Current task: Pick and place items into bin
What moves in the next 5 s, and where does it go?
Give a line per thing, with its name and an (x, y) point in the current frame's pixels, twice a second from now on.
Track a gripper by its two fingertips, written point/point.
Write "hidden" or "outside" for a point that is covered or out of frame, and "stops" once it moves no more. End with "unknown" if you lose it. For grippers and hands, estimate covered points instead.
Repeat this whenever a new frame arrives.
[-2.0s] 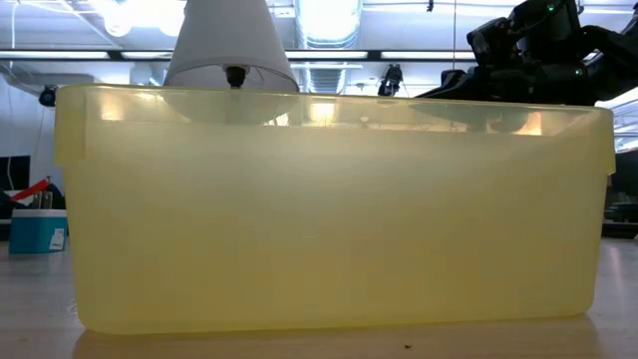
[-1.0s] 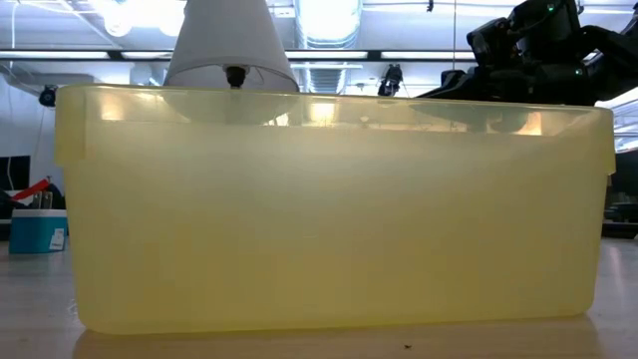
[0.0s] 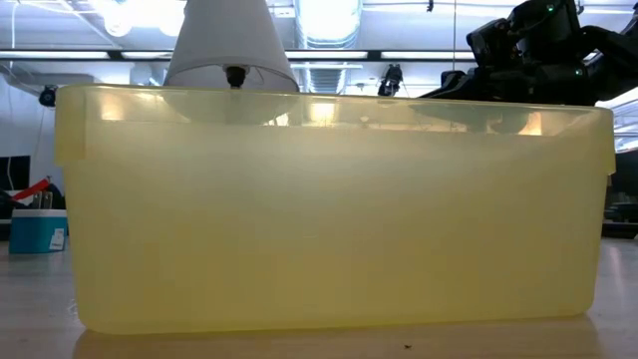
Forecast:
robot's left gripper: outside outside outside outside outside outside outside outside (156, 101)/(143, 112) (143, 112)/(131, 119) (145, 88)/(138, 87)

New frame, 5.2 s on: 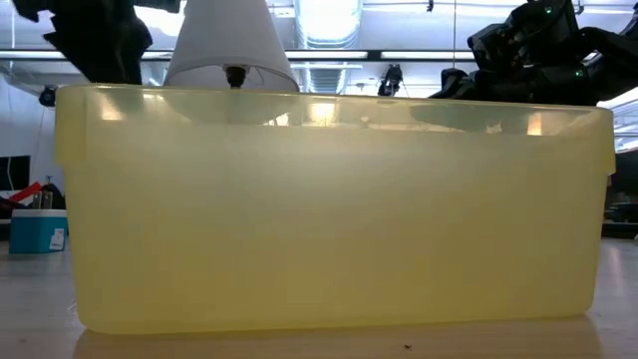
teal and white charger plug: (39, 228) (39, 228) (39, 228) (39, 228) (39, 228) (40, 227) (44, 220) hidden (235, 56) (245, 54) (255, 53)
robot's left gripper: (140, 102)/(127, 102) (90, 161)/(49, 173) (84, 182)/(40, 198) (73, 205)/(22, 223) (59, 220)/(2, 240) (54, 223)/(13, 237) (60, 204)/(38, 209) (188, 102)/(182, 97) (254, 53)/(255, 52) (265, 49)/(267, 49) (266, 49)/(270, 48)
robot's right gripper: (410, 115)/(407, 113) (410, 115)/(407, 113) (410, 115)/(407, 113) (410, 115)/(407, 113) (410, 115)/(407, 113) (410, 115)/(407, 113) (410, 115)/(407, 113) (410, 115)/(407, 112) (425, 80)/(420, 76) (421, 46)/(415, 38) (395, 84)/(380, 63)

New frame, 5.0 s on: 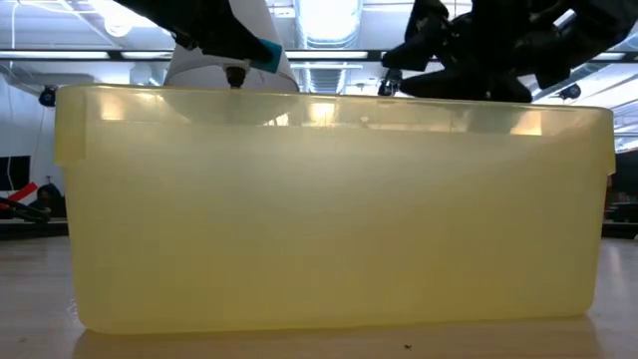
robot's right gripper: (395, 84)/(380, 63) (323, 68)/(325, 47) (287, 82)/(290, 57) (283, 65)/(289, 38) (268, 66)/(275, 23) (261, 75)/(263, 44) (261, 72)/(262, 45) (258, 71)/(259, 41) (257, 69)/(259, 39) (257, 64)/(259, 41) (263, 70)/(264, 49)

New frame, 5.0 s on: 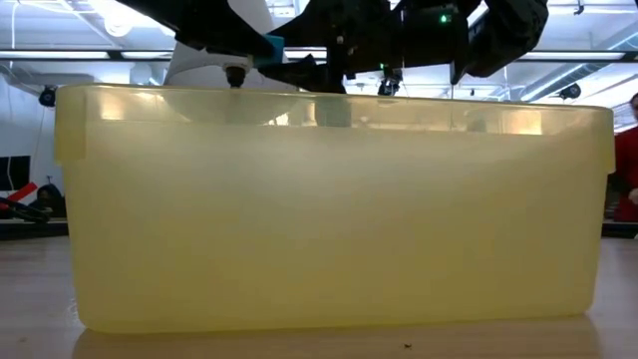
teal and white charger plug: (259, 51) (270, 70) (282, 92) hidden hidden hidden hidden hidden hidden hidden hidden
robot's left gripper: (269, 44)/(270, 40) (256, 59)/(253, 57) (225, 50)/(217, 44) (207, 73)/(200, 78) (194, 94)/(196, 100) (188, 81)/(191, 85) (189, 80)/(192, 84) (190, 81)/(193, 84) (190, 81)/(193, 85) (190, 82)/(193, 86) (192, 91)/(195, 97)
robot's right gripper: (263, 70)/(264, 49) (273, 93)/(274, 74) (288, 120)/(290, 104) (308, 126)/(313, 115) (323, 110)/(330, 104) (362, 122)/(368, 119) (385, 163)/(392, 162) (391, 195)/(398, 195) (392, 197)/(399, 197) (390, 197)/(401, 198) (375, 181)/(382, 185)

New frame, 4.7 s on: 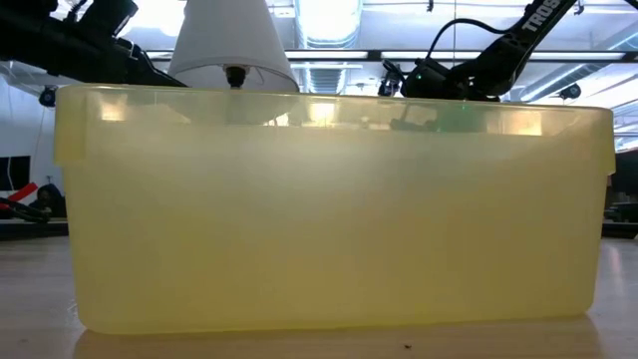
robot's left gripper: (190, 83)/(193, 88) (195, 91)/(197, 98) (203, 87)/(200, 91) (204, 122)/(193, 128) (182, 169)/(167, 176) (177, 186)/(164, 194) (171, 210)/(155, 220) (167, 222)/(149, 234) (165, 220)/(154, 228) (226, 127)/(218, 130) (238, 40)/(235, 30)
robot's right gripper: (390, 197)/(401, 197) (356, 159)/(359, 163) (345, 108)/(335, 111) (347, 113)/(336, 113) (348, 114)/(337, 114) (348, 114)/(337, 114) (348, 114)/(337, 114) (348, 114)/(337, 114) (348, 115)/(337, 115) (347, 113)/(335, 113) (320, 83)/(318, 68)

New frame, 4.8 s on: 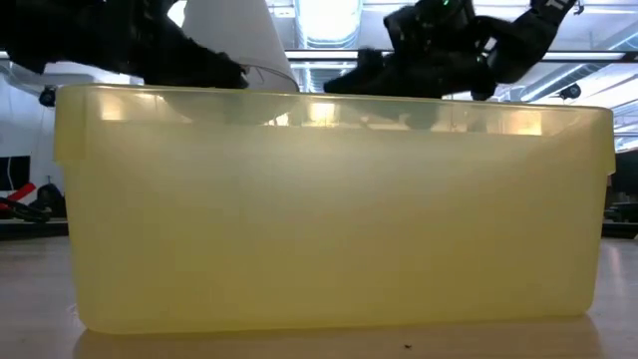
robot's left gripper: (245, 65)/(242, 59) (229, 24)/(225, 11) outside outside outside outside outside outside outside outside outside
robot's right gripper: (331, 96)/(322, 88) (318, 65)/(318, 45) (306, 23)/outside outside outside outside outside outside outside outside outside

